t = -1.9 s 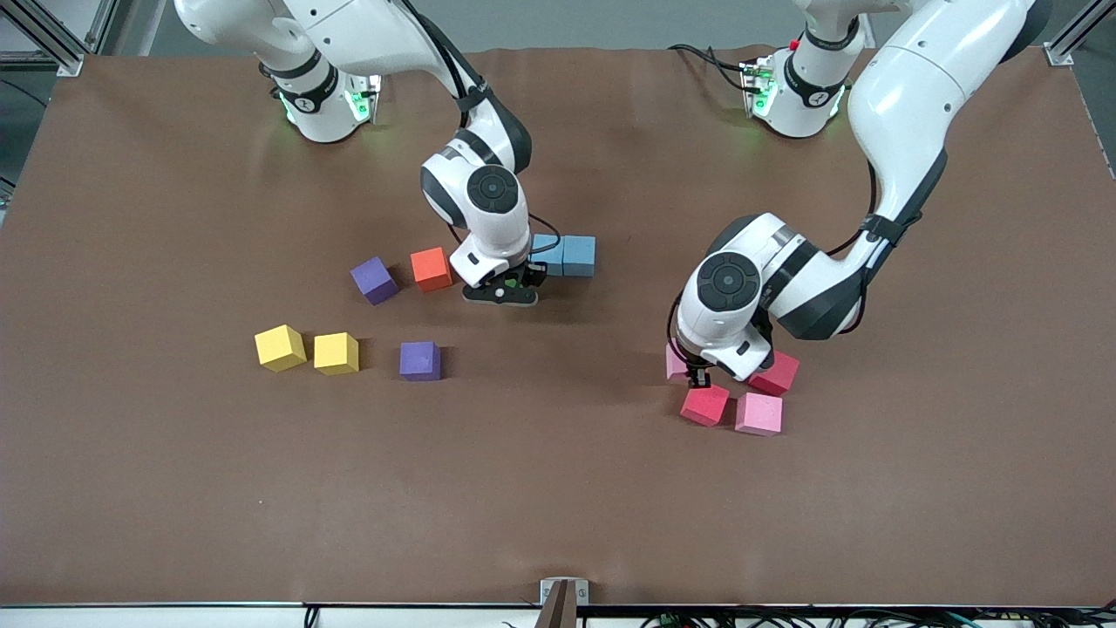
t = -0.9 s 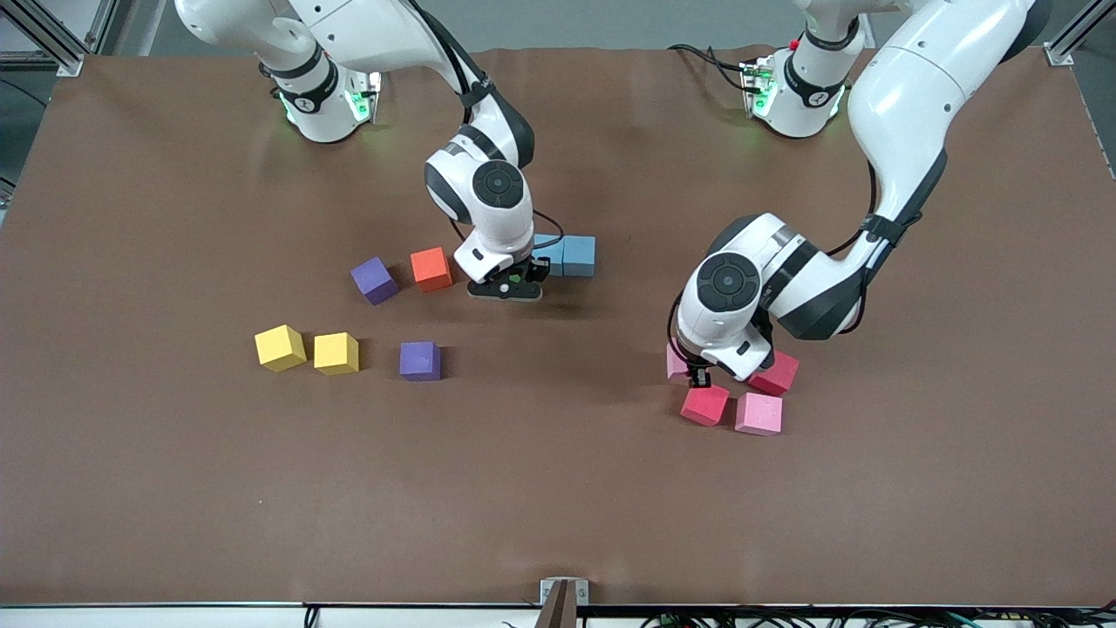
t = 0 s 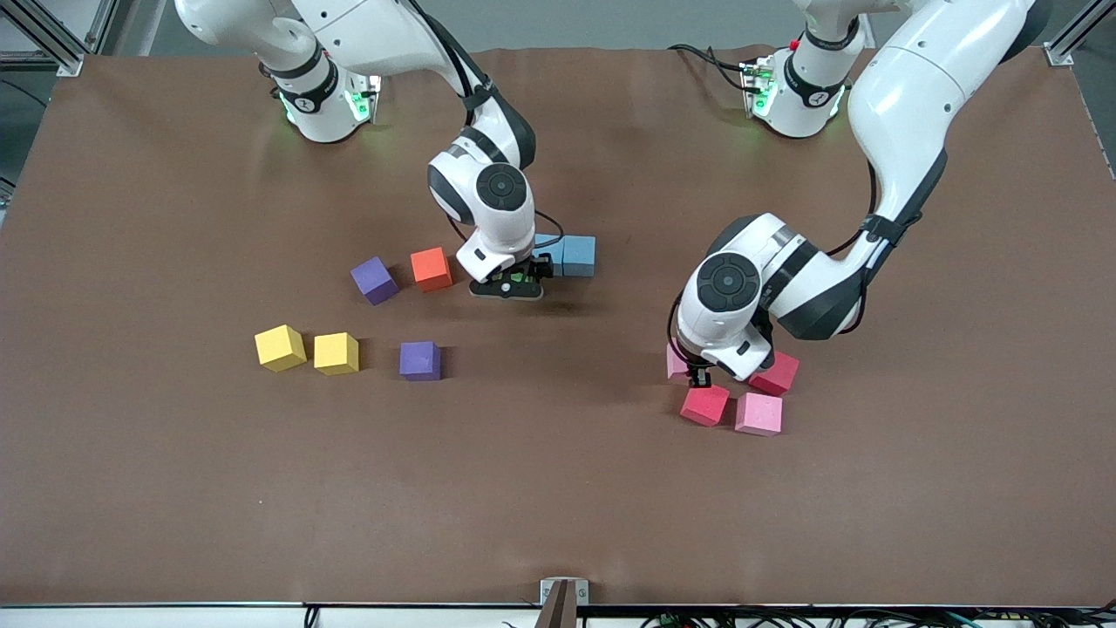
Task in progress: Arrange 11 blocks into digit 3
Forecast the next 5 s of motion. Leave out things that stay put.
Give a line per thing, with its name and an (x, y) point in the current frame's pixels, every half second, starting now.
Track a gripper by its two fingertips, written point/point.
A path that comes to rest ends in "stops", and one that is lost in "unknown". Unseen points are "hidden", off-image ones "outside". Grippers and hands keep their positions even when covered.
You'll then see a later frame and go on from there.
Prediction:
robot's right gripper: (492, 278)/(536, 280) (484, 281)/(529, 284) (415, 268)/(464, 279) (320, 253)/(372, 277) (321, 263)/(364, 294) (362, 265)/(382, 306) (400, 258)/(410, 298) (421, 253)/(432, 292) (422, 248)/(434, 286) (419, 242)/(431, 282) (418, 239)/(430, 279)

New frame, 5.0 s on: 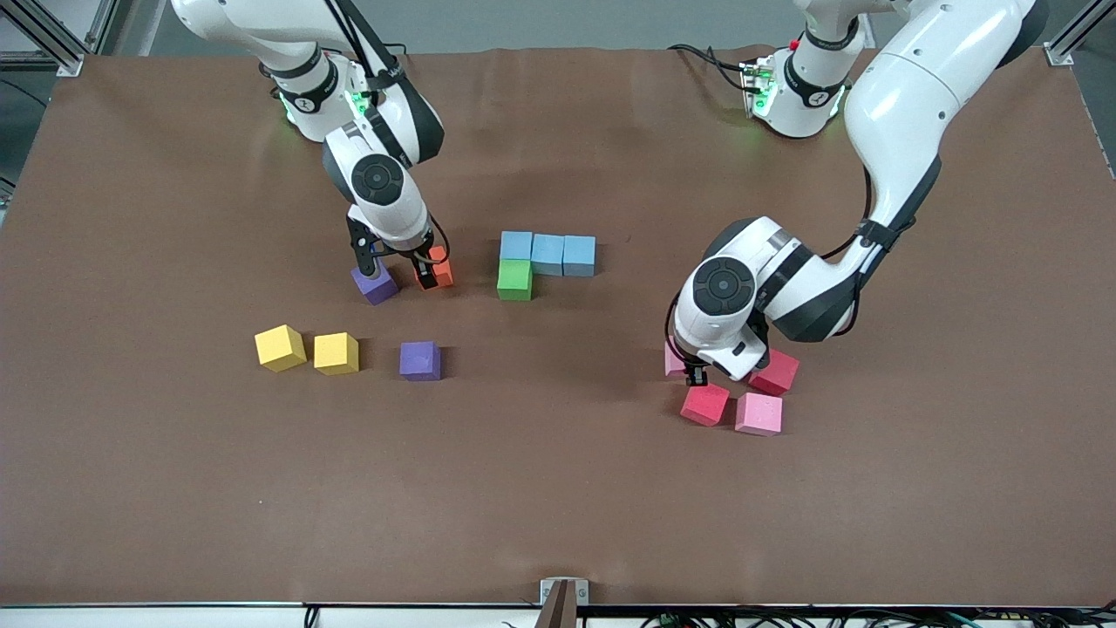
orange block: (432, 267) (432, 267) (432, 267) (433, 269) (436, 271) (456, 282) (483, 295) (502, 306) (508, 311) (516, 316) (519, 318)
robot's right gripper: (418, 239)/(430, 279) (423, 248)/(434, 285) (425, 249)/(436, 284) (428, 250)/(437, 277) (432, 257)/(440, 277) (450, 265)/(466, 281) (478, 283)/(502, 292) (487, 299)/(512, 302) (488, 302)/(513, 305) (499, 312)/(524, 313) (502, 312)/(526, 314)

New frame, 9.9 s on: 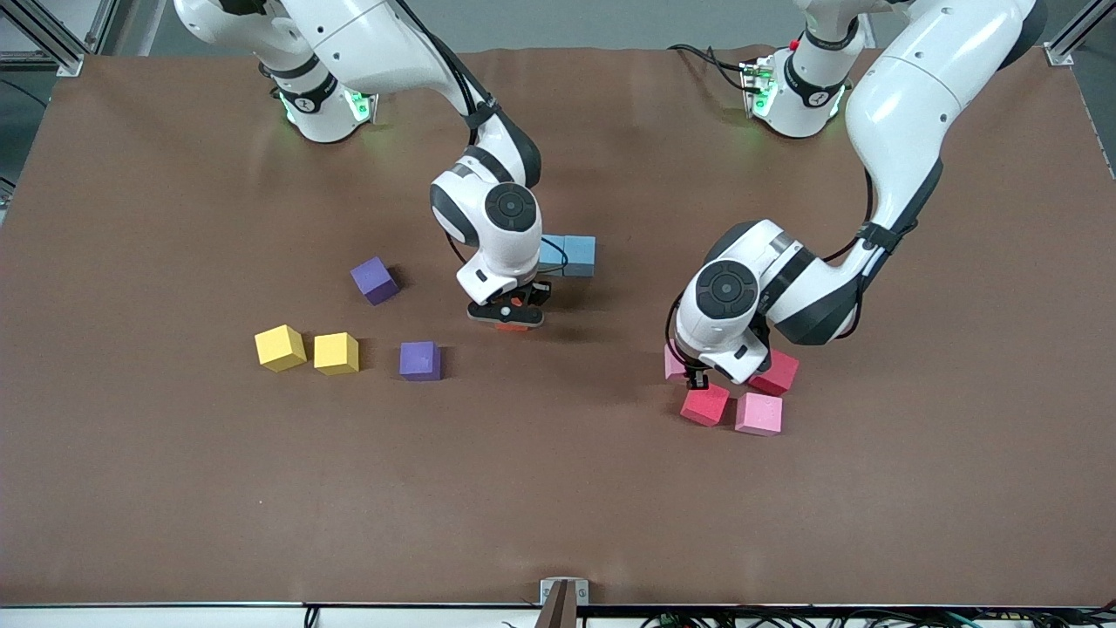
pink block: (682, 361) (682, 361) (682, 363) (682, 363) (682, 363) (668, 363) (650, 360) (622, 346) (596, 330) (573, 324) (553, 328)
robot's left gripper: (691, 375)/(688, 347) (691, 375)/(688, 347) (691, 376)/(688, 348) (691, 376)/(688, 349) (691, 377)/(688, 349) (682, 379)/(679, 351) (656, 375)/(655, 347) (627, 359)/(627, 332) (601, 341)/(603, 315) (576, 335)/(579, 310) (555, 343)/(556, 319)
robot's right gripper: (500, 304)/(524, 306) (501, 304)/(525, 306) (501, 304)/(525, 306) (501, 304)/(525, 306) (492, 302)/(537, 306) (483, 300)/(529, 304) (433, 304)/(480, 319) (418, 300)/(466, 318) (395, 287)/(443, 308) (353, 298)/(400, 324) (292, 316)/(340, 342)

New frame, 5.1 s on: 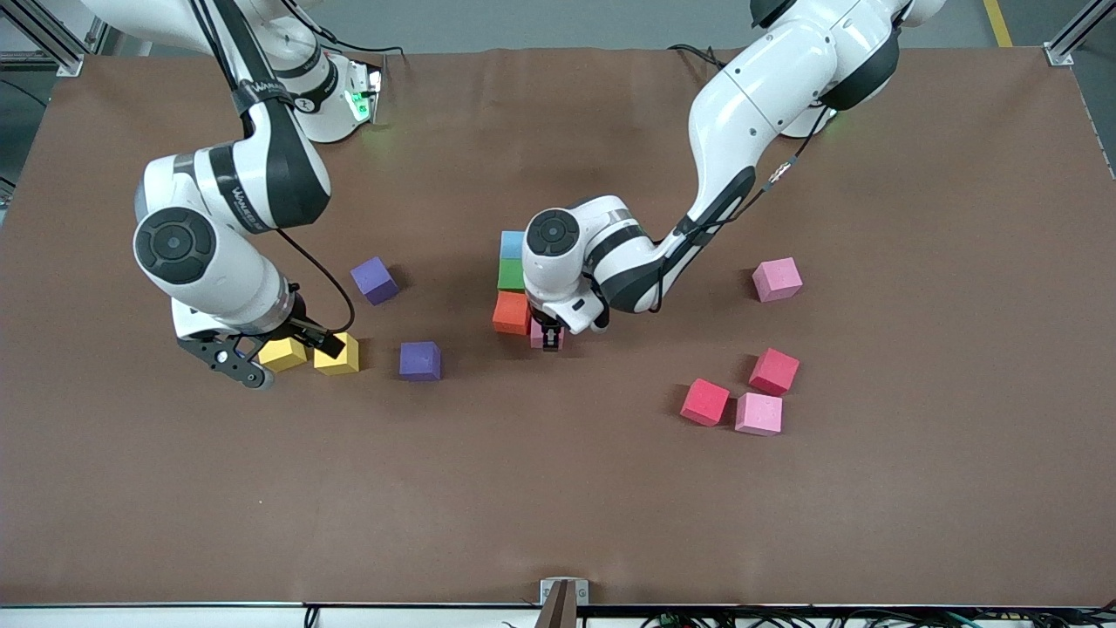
robot's left gripper: (551, 342)/(551, 318) (545, 338)/(545, 314) (546, 335)/(546, 311) (550, 329)/(549, 305) (550, 327)/(549, 303) (550, 327)/(549, 303) (552, 334)/(550, 292) (549, 323)/(547, 279) (602, 333)/(612, 284) (699, 380)/(712, 332) (754, 406)/(762, 359)
robot's right gripper: (284, 322)/(332, 349) (285, 337)/(331, 365) (286, 345)/(331, 373) (287, 349)/(330, 377) (285, 350)/(329, 377) (288, 353)/(332, 381) (291, 358)/(335, 385) (294, 360)/(337, 386) (294, 360)/(337, 387) (334, 364)/(378, 386) (365, 367)/(410, 383)

